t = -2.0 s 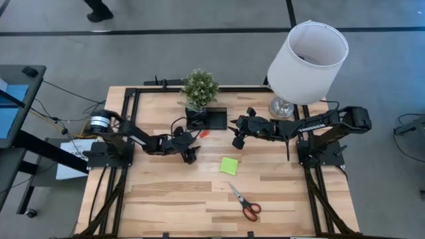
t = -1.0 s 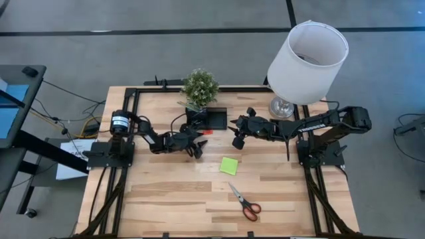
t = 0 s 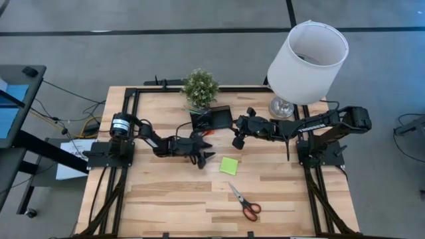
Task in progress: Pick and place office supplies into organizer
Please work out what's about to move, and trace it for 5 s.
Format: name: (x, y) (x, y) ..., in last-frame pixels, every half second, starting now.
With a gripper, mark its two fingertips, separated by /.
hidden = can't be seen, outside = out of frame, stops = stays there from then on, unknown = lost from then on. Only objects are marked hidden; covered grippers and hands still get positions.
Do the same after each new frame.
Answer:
robot's left gripper: (213, 145)/(215, 152) (210, 143)/(212, 148) (207, 142)/(210, 148) (208, 143)/(211, 150) (201, 139)/(203, 144) (207, 138)/(207, 138) (209, 132)/(209, 132) (211, 133)/(211, 133) (210, 132)/(210, 132) (211, 149)/(211, 149) (210, 134)/(210, 134)

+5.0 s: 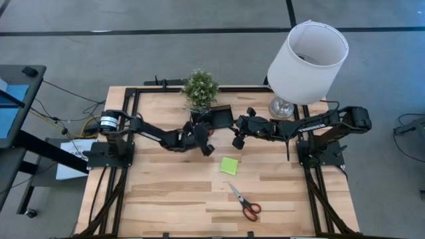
red eraser: (209, 132) (209, 142) (209, 153) (209, 159) (209, 159) (209, 159) (209, 159) (211, 156) (213, 154) (215, 153) (216, 151)
robot's left gripper: (210, 134)/(210, 134) (208, 131)/(208, 131) (210, 146)/(210, 146) (212, 153)/(212, 153) (212, 158)/(213, 160) (206, 155)/(208, 162) (204, 155)/(206, 160) (208, 157)/(211, 163) (210, 156)/(213, 161) (213, 152)/(217, 157) (208, 146)/(212, 151)

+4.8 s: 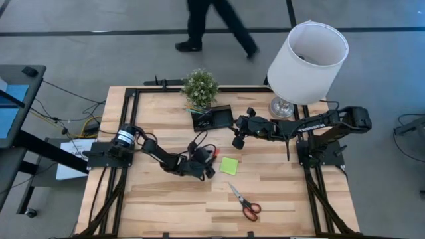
robot's left gripper: (210, 149)/(214, 154) (208, 146)/(212, 151) (216, 150)/(218, 156) (217, 150)/(218, 156) (219, 152)/(220, 158) (219, 153)/(220, 160) (218, 153)/(219, 159) (218, 151)/(219, 153) (220, 148)/(220, 149) (220, 148)/(220, 149) (219, 144)/(220, 148)

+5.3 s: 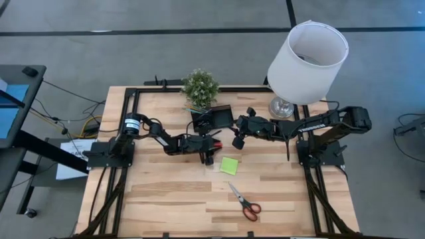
red eraser: (217, 145) (217, 146) (208, 129) (203, 119) hidden hidden hidden (201, 122) stops
robot's left gripper: (218, 142)/(220, 147) (219, 144)/(219, 145) (211, 128)/(211, 128) (204, 118)/(204, 119) (205, 119)/(206, 122) (204, 118)/(207, 123) (208, 121)/(210, 128) (220, 147)/(220, 155) (219, 166)/(217, 174) (225, 166)/(223, 174) (228, 165)/(227, 172)

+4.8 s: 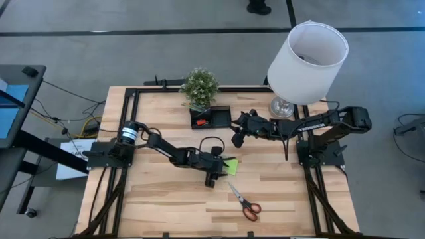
green sticky note pad: (229, 166) (229, 165) (229, 156) (222, 140) (225, 117) (222, 114) (221, 123) stops
robot's left gripper: (230, 167)/(228, 175) (227, 162)/(226, 168) (226, 160)/(226, 160) (222, 144)/(222, 144) (225, 119)/(225, 119) (222, 114)/(223, 115) (222, 111)/(223, 117) (228, 127)/(228, 133) (230, 165)/(227, 173) (235, 171)/(232, 179) (233, 169)/(231, 175)
robot's right gripper: (229, 126)/(232, 122) (229, 127)/(232, 123) (229, 128)/(232, 124) (242, 131)/(244, 127) (241, 139)/(243, 135) stops

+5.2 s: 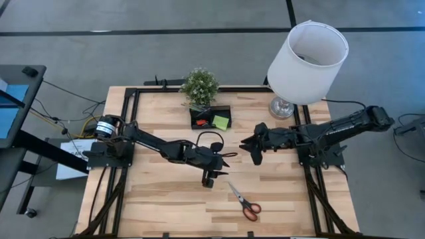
scissors with red and black handles: (246, 204) (246, 204) (246, 204) (246, 204) (246, 204) (246, 204) (246, 203) (245, 203) (231, 178) (218, 151) (208, 140)
robot's left gripper: (230, 167)/(229, 173) (229, 167)/(228, 174) (220, 164)/(218, 170) (217, 154)/(216, 161) (212, 152)/(211, 159) (212, 152)/(212, 158) (212, 152)/(212, 158) (212, 153)/(212, 159) (195, 134)/(195, 137) (171, 123)/(171, 125) (180, 136)/(179, 141)
robot's right gripper: (239, 145)/(241, 141) (240, 161)/(240, 158) (256, 181)/(257, 178) (268, 201)/(271, 197) (261, 204)/(263, 201) (258, 206)/(260, 203) (258, 208)/(260, 205) (256, 202)/(256, 202) (245, 186)/(245, 186) (233, 157)/(233, 157) (217, 148)/(217, 148)

